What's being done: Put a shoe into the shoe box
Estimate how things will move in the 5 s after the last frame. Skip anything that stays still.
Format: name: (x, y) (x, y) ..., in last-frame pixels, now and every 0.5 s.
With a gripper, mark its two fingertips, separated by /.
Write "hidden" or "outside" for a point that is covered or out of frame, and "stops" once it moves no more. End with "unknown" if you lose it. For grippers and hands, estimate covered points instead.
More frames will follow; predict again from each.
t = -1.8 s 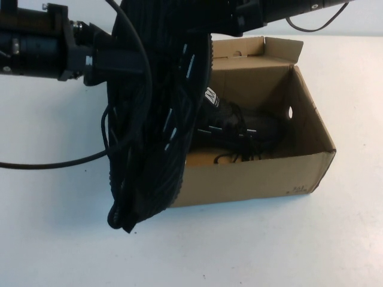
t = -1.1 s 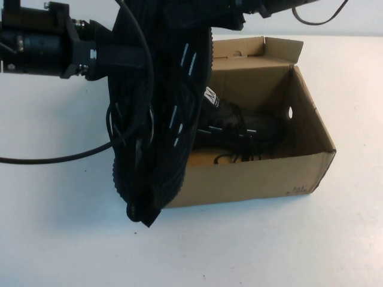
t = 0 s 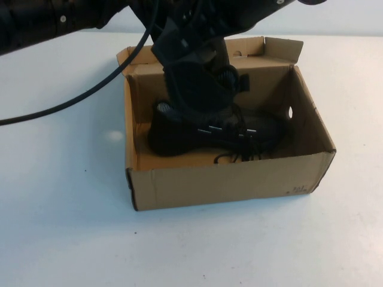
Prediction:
black sneaker: (191, 53) (193, 56) (196, 60) (204, 55) (211, 50) (216, 66) (219, 97) (220, 120) (218, 132) (218, 144) (217, 155)
robot's left gripper: outside outside (166, 4)/outside (170, 2)/outside outside outside (85, 12)/(85, 12) (86, 27)/(86, 27) stops
robot's right gripper: (166, 53)/(197, 30) (171, 58)/(191, 45) (187, 59)/(189, 58) (212, 54)/(213, 53) (231, 55)/(232, 54) (243, 61)/(243, 59) (258, 96)/(258, 95) (239, 119)/(239, 118) (241, 129)/(241, 128) (241, 152)/(241, 151) (241, 158)/(241, 156)

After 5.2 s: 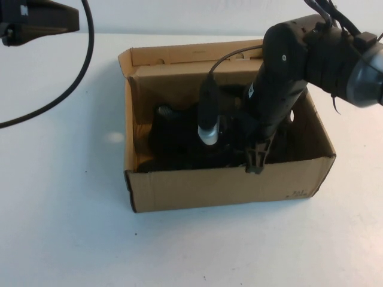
robot's left gripper: (87, 28)/(87, 28) (99, 60)/(99, 60) (63, 128)/(63, 128) (20, 191)/(20, 191) (10, 170)/(10, 170) (6, 178)/(6, 178) outside outside stops
robot's right gripper: (238, 161)/(239, 149) (239, 100)/(245, 84) outside outside outside outside outside outside outside outside outside

